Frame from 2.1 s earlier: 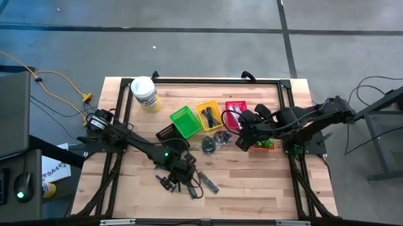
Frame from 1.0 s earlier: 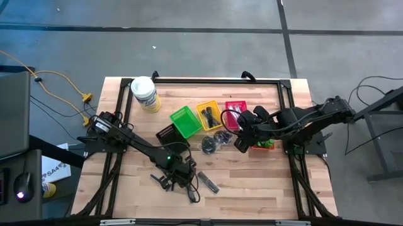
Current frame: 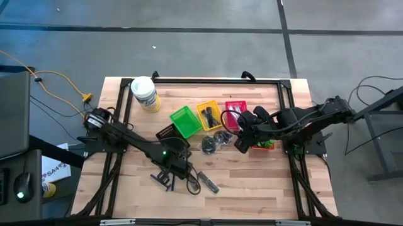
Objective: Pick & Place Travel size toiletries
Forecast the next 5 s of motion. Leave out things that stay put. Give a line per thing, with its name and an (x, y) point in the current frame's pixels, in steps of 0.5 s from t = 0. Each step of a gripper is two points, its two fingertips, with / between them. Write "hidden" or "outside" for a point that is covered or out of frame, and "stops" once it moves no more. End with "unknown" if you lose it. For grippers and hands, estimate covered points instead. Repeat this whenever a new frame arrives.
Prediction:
gray wrapped toiletry packet: (194, 183) (202, 159) (211, 117) (213, 105) (209, 109) (208, 107) (211, 116) stops
robot's left gripper: (181, 168)/(181, 168) (185, 154)/(185, 154) (194, 116)/(194, 116) (199, 102)/(199, 102) (196, 102)/(196, 102) (196, 99)/(196, 99) (202, 104)/(202, 104) (202, 104)/(200, 108) (197, 99)/(196, 105) (193, 113)/(193, 119) (205, 136)/(204, 143)
robot's right gripper: (235, 132)/(239, 126) (236, 136)/(240, 129) (243, 130)/(247, 124) (243, 124)/(248, 118) (243, 121)/(248, 115) (243, 120)/(248, 115) (243, 120)/(248, 115) (244, 123)/(249, 118) (247, 124)/(251, 119) (252, 127)/(257, 121) (255, 136)/(259, 129)

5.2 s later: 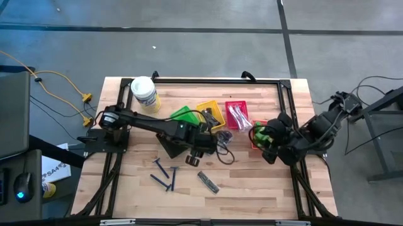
gray wrapped toiletry packet: (208, 182) (208, 182) (208, 182) (208, 182) (208, 182) (209, 181) (210, 181) (210, 180) (211, 177) (212, 174) hidden
robot's left gripper: (207, 142)/(205, 149) (208, 155)/(204, 162) (205, 160)/(200, 169) (202, 173)/(194, 180) (204, 170)/(197, 177) (205, 172)/(198, 179) (203, 172)/(198, 176) (201, 173)/(200, 174) (199, 171)/(199, 171) (202, 161)/(202, 161) (204, 127)/(204, 127)
robot's right gripper: (256, 139)/(260, 132) (258, 145)/(262, 138) (256, 148)/(259, 142) (254, 151)/(257, 144) (253, 152)/(257, 145) (253, 152)/(256, 145) (253, 152)/(256, 145) (253, 152)/(257, 145) (254, 153)/(257, 146) (254, 154)/(257, 147) (258, 144)/(261, 137)

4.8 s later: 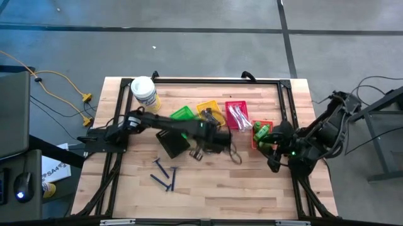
robot's left gripper: (207, 142)/(207, 142) (200, 111)/(200, 111) (202, 106)/(202, 106) (201, 110)/(201, 110) (209, 102)/(204, 109) (212, 134)/(208, 142) (214, 145)/(209, 154) (215, 148)/(207, 157) (213, 147)/(209, 152) (208, 148)/(208, 148) (202, 145)/(202, 145)
robot's right gripper: (257, 148)/(260, 141) (258, 139)/(261, 133) (255, 132)/(259, 126) (255, 132)/(259, 125) (256, 135)/(259, 129) (258, 138)/(261, 131) stops

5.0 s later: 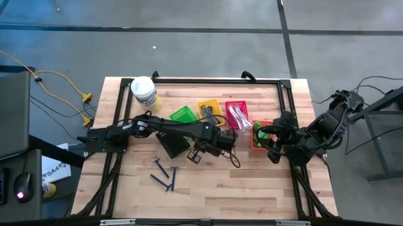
robot's left gripper: (202, 145)/(202, 145) (200, 148)/(200, 148) (201, 130)/(201, 130) (193, 121)/(193, 121) (187, 123)/(187, 123) (188, 120)/(190, 126) (189, 107)/(192, 114) (189, 101)/(191, 108) (185, 110)/(185, 117) (166, 121)/(167, 128) (155, 116)/(157, 122)
robot's right gripper: (258, 138)/(261, 131) (258, 138)/(261, 131) (258, 138)/(261, 131) (258, 135)/(261, 128) (258, 135)/(261, 127) (258, 135)/(261, 128) (257, 134)/(261, 128) (240, 148)/(244, 142) (228, 148)/(231, 140) (220, 142)/(226, 137) (220, 142)/(228, 140)

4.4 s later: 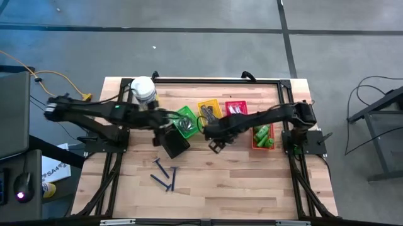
round black item in clear wrap: (229, 137) (229, 137) (229, 137) (228, 139) (226, 142) hidden hidden hidden (186, 124) stops
robot's left gripper: (170, 120)/(172, 127) (156, 117)/(157, 123) (155, 117)/(156, 123) (155, 117)/(156, 123) (155, 117)/(156, 123) (155, 117)/(156, 124) (154, 117)/(156, 124) (154, 117)/(156, 124) (154, 117)/(156, 124) (153, 119)/(154, 125) (153, 133)/(156, 138)
robot's right gripper: (221, 143)/(227, 137) (221, 141)/(228, 139) (220, 141)/(230, 138) (222, 144)/(226, 142) (221, 145)/(222, 145) (213, 144)/(213, 144) (187, 126)/(187, 126) (185, 124)/(185, 124) (186, 126)/(188, 125) (192, 122)/(197, 119) (202, 129)/(208, 124)

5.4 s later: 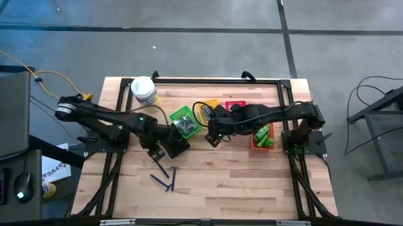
blue disposable razor: (161, 168) (161, 168) (161, 168) (162, 168) (162, 169) (162, 169) (160, 168) (155, 167) (153, 166) (154, 162) (157, 158)
robot's left gripper: (151, 149)/(154, 154) (153, 157)/(156, 162) (149, 158)/(153, 166) (151, 160)/(156, 167) (151, 161)/(156, 168) (158, 164)/(166, 168) (158, 166)/(166, 169) (150, 166)/(156, 168) (151, 167)/(153, 168) (151, 166)/(151, 166) (164, 148)/(165, 148)
robot's right gripper: (213, 127)/(218, 122) (215, 127)/(220, 121) (216, 127)/(220, 121) (216, 127)/(220, 121) (216, 127)/(220, 121) (216, 127)/(220, 121) (216, 127)/(220, 121) (216, 127)/(220, 120) (216, 127)/(220, 120) (221, 123)/(226, 117) (228, 111)/(233, 104)

